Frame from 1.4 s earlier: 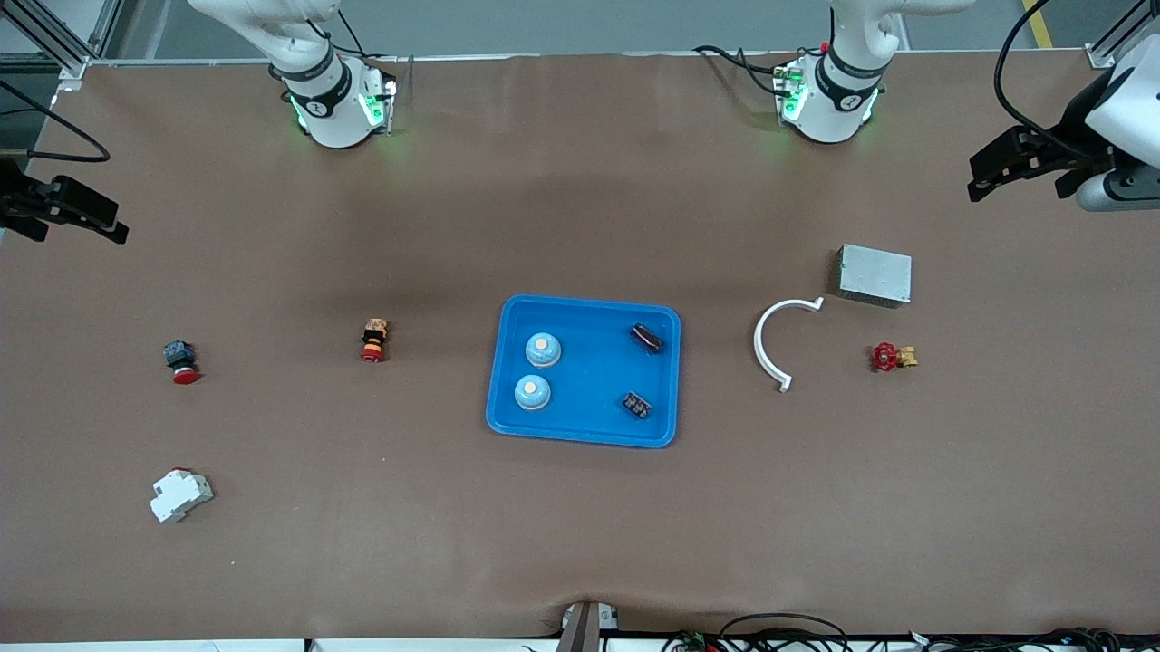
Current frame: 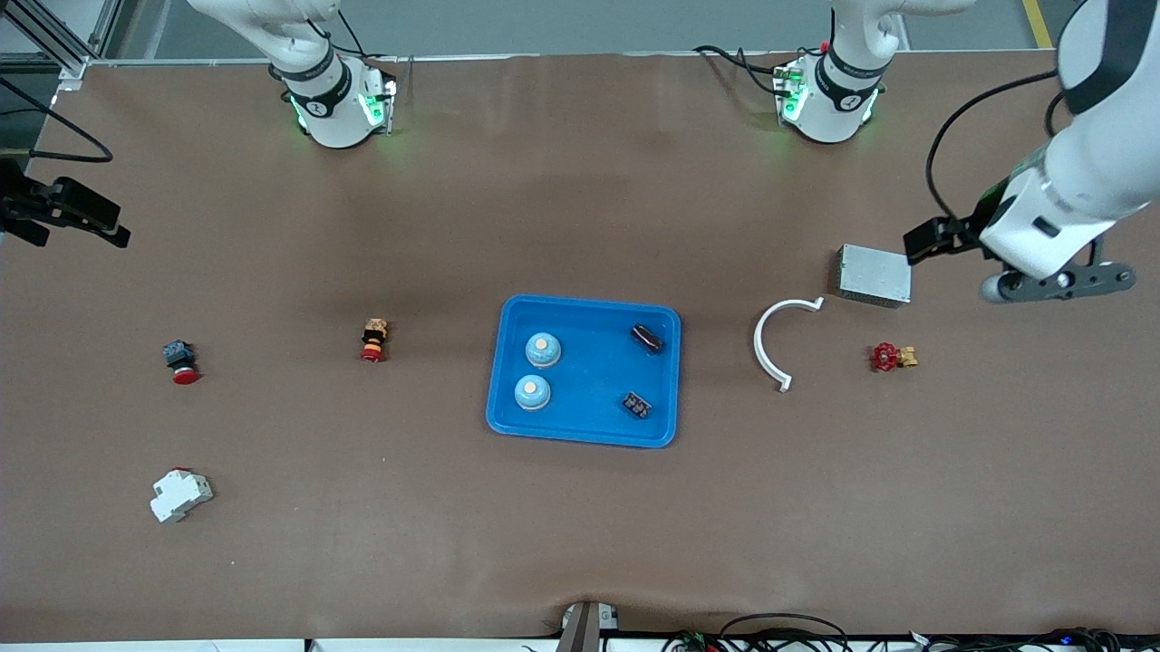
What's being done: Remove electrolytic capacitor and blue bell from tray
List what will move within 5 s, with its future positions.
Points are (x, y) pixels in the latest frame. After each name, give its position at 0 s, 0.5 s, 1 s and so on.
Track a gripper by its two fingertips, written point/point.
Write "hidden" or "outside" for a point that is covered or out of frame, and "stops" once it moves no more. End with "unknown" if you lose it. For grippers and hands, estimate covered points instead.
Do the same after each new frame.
robot's left gripper: (910, 261)/(979, 254) (826, 312)/(884, 298) (717, 344)/(764, 319) (659, 352)/(690, 324) (642, 350)/(665, 325) (636, 349)/(653, 328) (636, 353)/(645, 342) (651, 377)/(659, 365) (696, 381)/(704, 367) (722, 383)/(731, 369) (740, 386)/(750, 373)
robot's right gripper: (53, 242)/(128, 242) (127, 277)/(199, 276) (275, 312)/(338, 312) (372, 328)/(429, 329) (421, 341)/(475, 344) (467, 341)/(518, 345) (489, 343)/(537, 345) (501, 340)/(548, 343) (515, 339)/(561, 343) stops

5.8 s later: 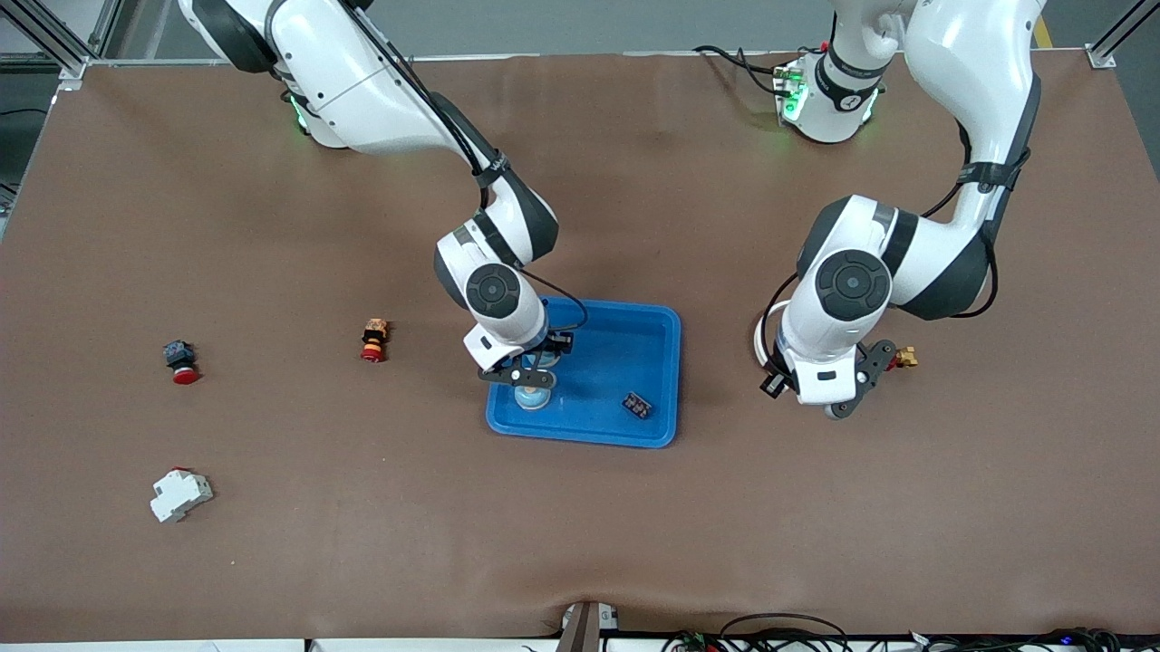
light blue bell: (542, 350) (538, 353) (496, 355) (376, 377) (276, 392) (248, 388) (271, 379) (283, 377) (293, 376) (300, 379) (303, 380)
robot's left gripper: (777, 380)/(787, 367) (788, 375)/(798, 361) (806, 371)/(816, 358) (845, 368)/(855, 355) (831, 370)/(841, 358) (824, 386)/(849, 355) (814, 406)/(846, 367) (752, 414)/(781, 372) (686, 421)/(708, 376) (638, 422)/(659, 380) (631, 413)/(650, 385)
robot's right gripper: (527, 346)/(557, 349) (532, 351)/(563, 354) (483, 349)/(518, 349) (351, 380)/(387, 370) (238, 401)/(273, 385) (229, 400)/(262, 384) (255, 381)/(286, 367) (267, 378)/(297, 363) (274, 380)/(303, 366) (282, 384)/(310, 370) (283, 386)/(312, 372)

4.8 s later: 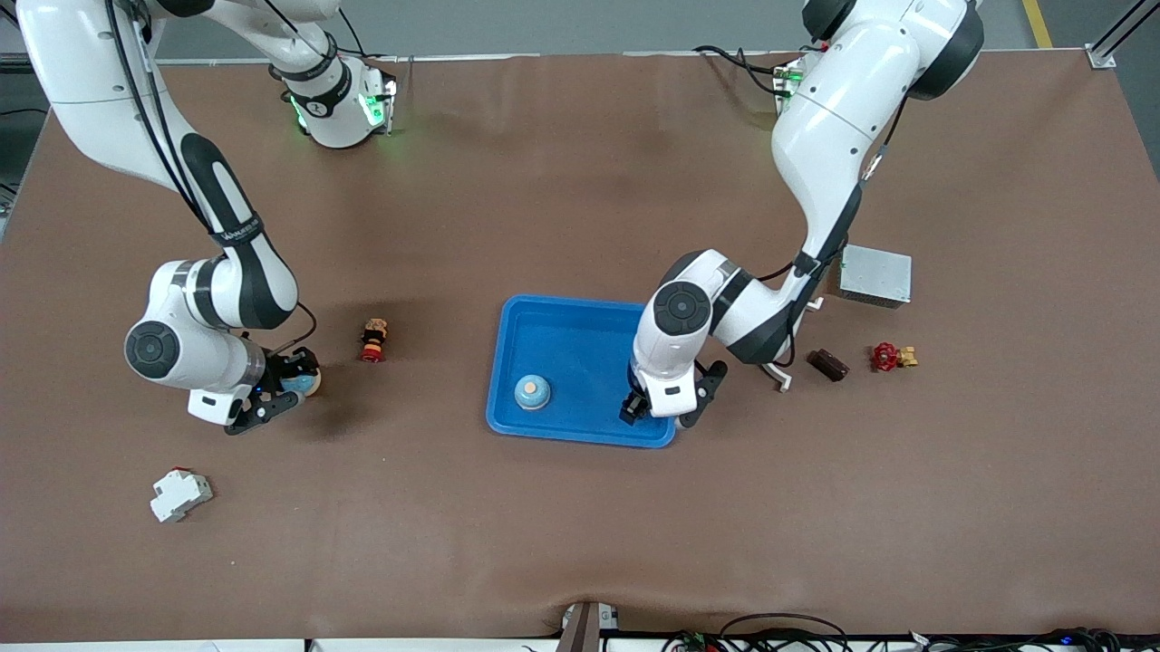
small black capacitor: (636, 406) (634, 407) (633, 407) (642, 405) (685, 403) (743, 401) (794, 395) (839, 384) (884, 373) (912, 370) (925, 375)
robot's left gripper: (631, 416)/(653, 383) (633, 412)/(646, 393) (633, 415)/(643, 401) (645, 411)/(655, 398) (686, 400)/(698, 385) (749, 405)/(761, 389) (808, 390)/(821, 374) (844, 371)/(857, 356) (888, 361)/(903, 349) (911, 365)/(926, 354) (940, 370)/(956, 363)
robot's right gripper: (283, 386)/(311, 371) (281, 387)/(313, 371) (269, 385)/(313, 365) (318, 363)/(367, 356) (386, 350)/(435, 356) (454, 354)/(500, 369) (488, 372)/(533, 389) (507, 385)/(551, 402) (507, 389)/(550, 406) (513, 385)/(556, 401) (521, 390)/(550, 401)

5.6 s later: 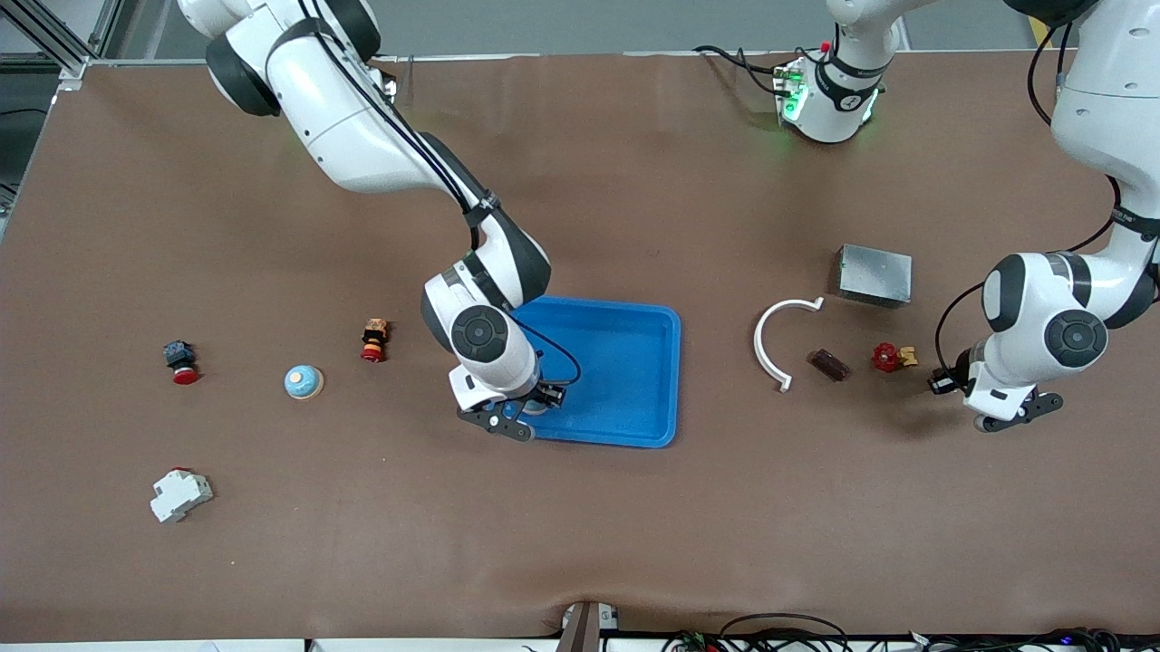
light blue bell: (531, 391) (483, 389) (388, 396) (397, 384) (407, 376) (410, 383) stops
robot's left gripper: (938, 385)/(954, 379) (934, 392)/(965, 380) (937, 401)/(985, 384) (937, 401)/(989, 385) (942, 407)/(998, 391) (968, 394)/(1034, 375) (986, 353)/(1059, 331) (977, 316)/(1049, 293) (1003, 261)/(1079, 241) (1010, 232)/(1084, 217) (1009, 222)/(1086, 211)
robot's right gripper: (520, 391)/(551, 402) (469, 385)/(505, 388) (372, 397)/(408, 391) (377, 376)/(411, 371) (392, 375)/(424, 371) (396, 383)/(427, 378) (397, 388)/(429, 384) (397, 389)/(428, 384) (388, 386)/(434, 379) (357, 331)/(410, 324) (283, 244)/(346, 237)

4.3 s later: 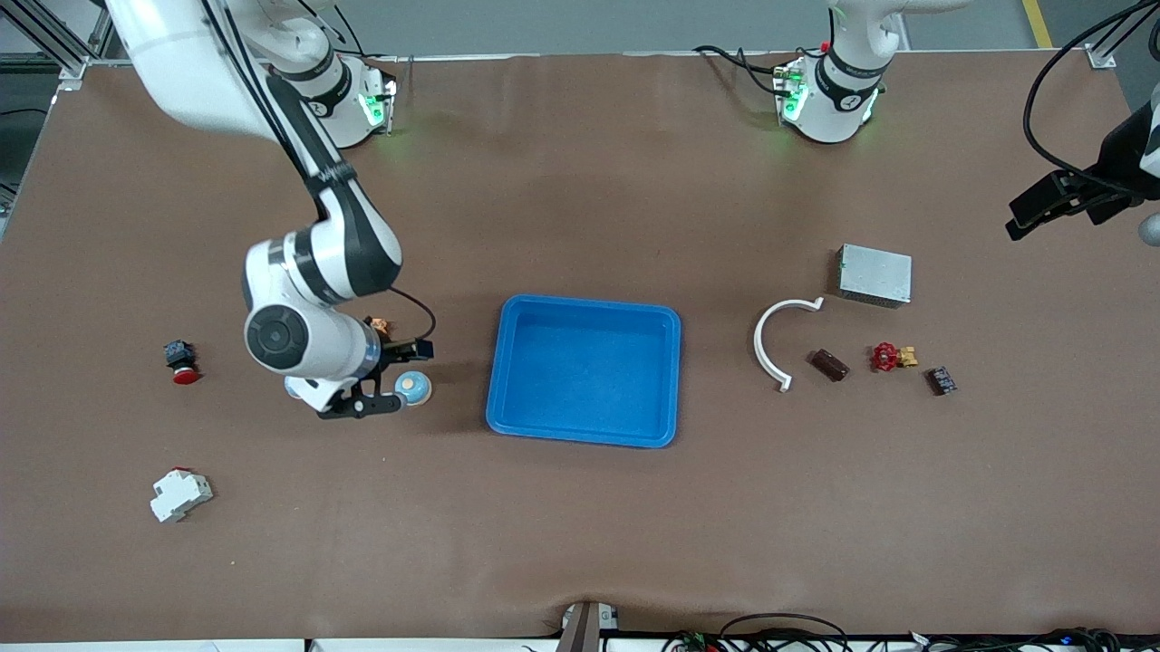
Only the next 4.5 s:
robot's left gripper: (1012, 235)/(1086, 220) (1005, 231)/(1079, 218) (1018, 206)/(1096, 195) (1013, 204)/(1091, 193) (1002, 190)/(1081, 181) (1014, 139)/(1095, 129) (1009, 144)/(1090, 135) (989, 185)/(1066, 177) (990, 195)/(1069, 187) unknown
robot's right gripper: (373, 359)/(423, 353) (309, 271)/(369, 264) (225, 239)/(290, 237) (136, 260)/(202, 260) (85, 261)/(156, 263) (64, 246)/(137, 249) (52, 239)/(126, 243) (42, 236)/(116, 240) (40, 235)/(114, 239) unknown

